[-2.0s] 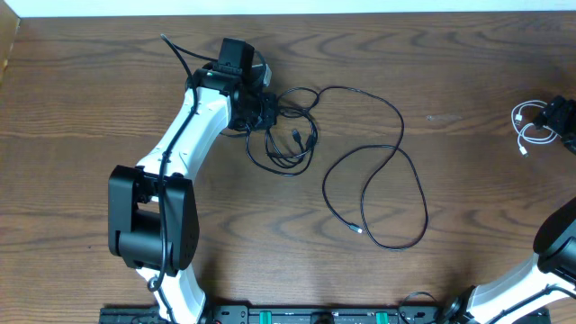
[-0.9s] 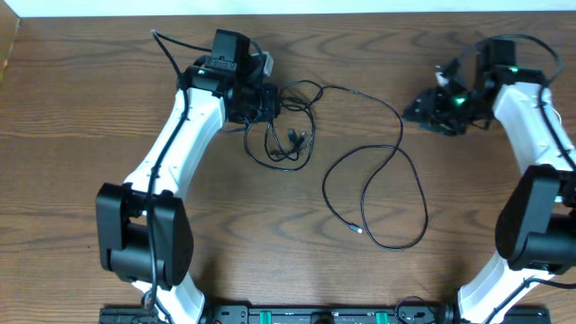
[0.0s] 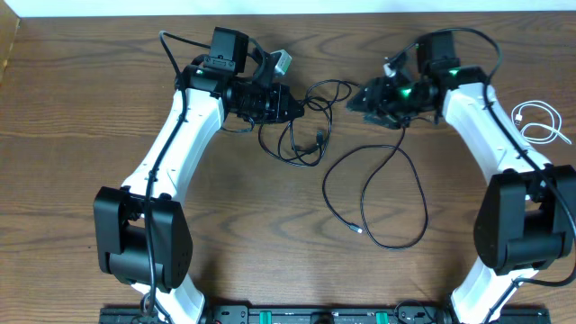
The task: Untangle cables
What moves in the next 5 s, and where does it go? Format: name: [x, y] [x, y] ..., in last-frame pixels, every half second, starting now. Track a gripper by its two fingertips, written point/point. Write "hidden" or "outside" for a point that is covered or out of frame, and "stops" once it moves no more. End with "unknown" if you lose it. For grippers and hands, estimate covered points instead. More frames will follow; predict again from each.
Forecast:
short black cable: [302, 129] [304, 130] [305, 131] [303, 133] [298, 136] [292, 138] [283, 136] [284, 143] stops
robot's left gripper: [301, 111]/[302, 111] [308, 113]/[309, 113] [307, 113]/[309, 113] [309, 113]/[310, 113] [308, 113]/[309, 113] [304, 112]/[306, 112] [283, 109]/[285, 109] [277, 110]/[285, 109] [266, 95]/[285, 92] [296, 93]/[314, 90] [296, 98]/[316, 93]
robot's right gripper: [346, 105]/[360, 116] [333, 105]/[342, 114] [327, 103]/[335, 111] [321, 106]/[329, 112] [317, 112]/[317, 112] [308, 118]/[308, 118] [309, 114]/[309, 114] [310, 98]/[337, 99] [326, 93]/[356, 97] [352, 99]/[384, 106] [351, 102]/[385, 109]

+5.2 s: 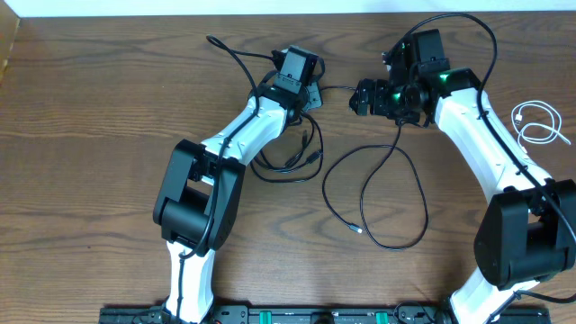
long black cable: [347, 165] [347, 165] [350, 162] [355, 157] [359, 156] [363, 153] [364, 150] [361, 150] [372, 148] [368, 138] [345, 145]
short black cable: [284, 143] [283, 145] [290, 137] [300, 126] [307, 126] [315, 125] [308, 124] [291, 123] [290, 116] [282, 93] [251, 106]
robot's left gripper: [294, 93]/[314, 89] [302, 100]/[303, 99] [322, 76]/[323, 76] [343, 85]/[344, 86] [354, 94]/[355, 94] [344, 108]/[346, 108] [297, 122]/[298, 122] [258, 112]/[259, 112] [229, 88]/[230, 88] [205, 57]/[207, 57] [234, 46]/[237, 46]
robot's right gripper: [351, 103]/[386, 109] [351, 103]/[387, 109] [361, 98]/[393, 106] [366, 81]/[382, 95] [361, 78]/[373, 93] [370, 87]/[370, 87] [410, 95]/[410, 95] [435, 102]/[435, 102] [475, 111]/[475, 111] [482, 116]/[482, 116] [492, 120]/[492, 120]

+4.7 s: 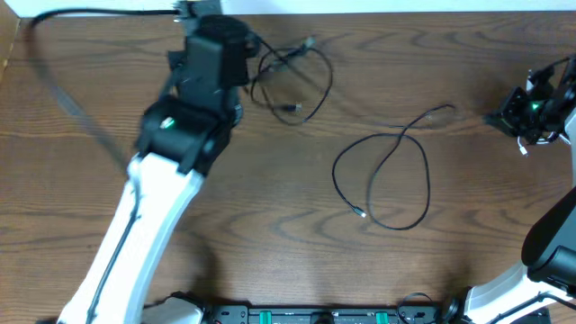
long black cable: [362, 131] [333, 155] [349, 151] [345, 154] stops
short black cable: [278, 80] [233, 123] [265, 126] [271, 141] [273, 147] stops
robot's left gripper: [205, 38]/[207, 38] [254, 54]/[257, 54] [291, 63]/[295, 64] [298, 96]/[299, 96] [278, 133]/[280, 133] [241, 135]/[277, 136] [220, 131]/[257, 132] [258, 86]/[287, 82] [277, 99]/[300, 94] [276, 106]/[293, 97] [276, 119]/[292, 108]
robot's right gripper: [488, 118]/[488, 118] [488, 120]/[488, 120] [432, 100]/[450, 115] [379, 104]/[397, 111] [372, 104]/[392, 109] [364, 107]/[387, 112] [364, 108]/[387, 112] stops

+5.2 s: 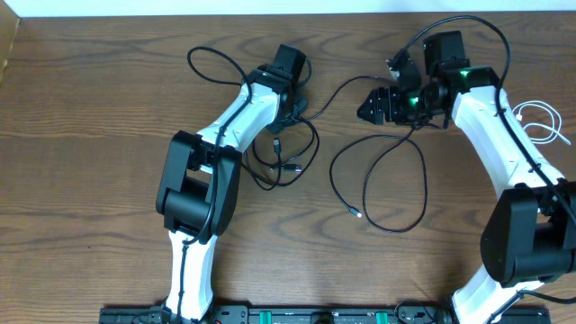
long black cable: [344, 155] [344, 155] [337, 152] [335, 149] [335, 145] [335, 145] [328, 148] [324, 150] [319, 155] stops
short black cable: [275, 148] [275, 148] [261, 140] [259, 126] [271, 102] [277, 97] [284, 86] [266, 83] [246, 70] stops
robot's left gripper: [279, 120]/[293, 108] [283, 113]/[295, 101] [290, 112]/[291, 111] [302, 74]/[303, 73] [301, 42]/[303, 41] [302, 40]/[303, 40] [288, 16]/[289, 15] outside outside outside outside
robot's right gripper: [358, 113]/[383, 116] [357, 114]/[382, 116] [358, 114]/[383, 116] [361, 113]/[386, 115] [356, 114]/[383, 115] [327, 117]/[343, 108] [301, 106]/[316, 91] [295, 113]/[308, 101] [298, 129]/[311, 119] [298, 148]/[315, 141] [281, 132]/[293, 120]

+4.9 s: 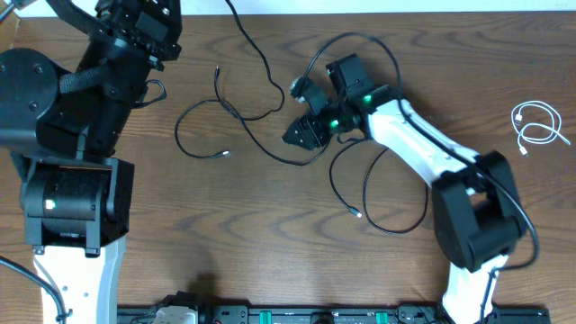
short black cable: [248, 69] [252, 69] [259, 68] [269, 66] [289, 83] [336, 112] [334, 115] [322, 113] [324, 114] [326, 105] [332, 79]
robot's left gripper: outside outside outside [251, 41]/[252, 40] [291, 63]/[292, 63] [311, 72]/[312, 72] [311, 72]/[312, 71] [311, 72]/[312, 71] [314, 73]/[315, 73] [311, 76]/[320, 66] [308, 78]/[322, 63]
robot's right gripper: [283, 137]/[296, 125] [265, 112]/[270, 105] [282, 84]/[282, 84] [307, 51]/[307, 51] [314, 45]/[314, 45] [321, 60]/[324, 58] [317, 79]/[321, 75] [316, 90]/[323, 82] [318, 88]/[320, 85] [319, 85]/[319, 85] [344, 54]/[344, 54]

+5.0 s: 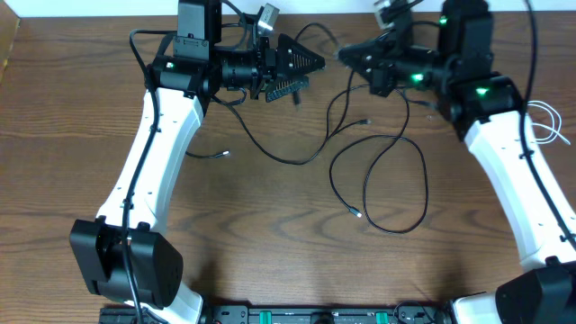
short black cable: [332, 79] [420, 59] [515, 83] [519, 138] [520, 149] stops
robot's left gripper: [308, 78]/[322, 63] [308, 78]/[322, 63] [308, 78]/[322, 63] [307, 78]/[322, 63] [296, 87]/[315, 71] [279, 102]/[310, 91] [287, 115]/[310, 113] [300, 138]/[321, 138] [310, 154]/[330, 156] [319, 155]/[320, 155] [323, 139]/[324, 139]
robot's right gripper: [344, 54]/[344, 54] [457, 18]/[457, 18] [543, 43]/[543, 43] [545, 97]/[545, 97] [521, 118]/[561, 142] [510, 115]/[548, 142] [437, 105]/[466, 127] [369, 134]/[392, 146] [345, 157]/[362, 166] [347, 139]/[368, 150] [361, 155]/[382, 165]

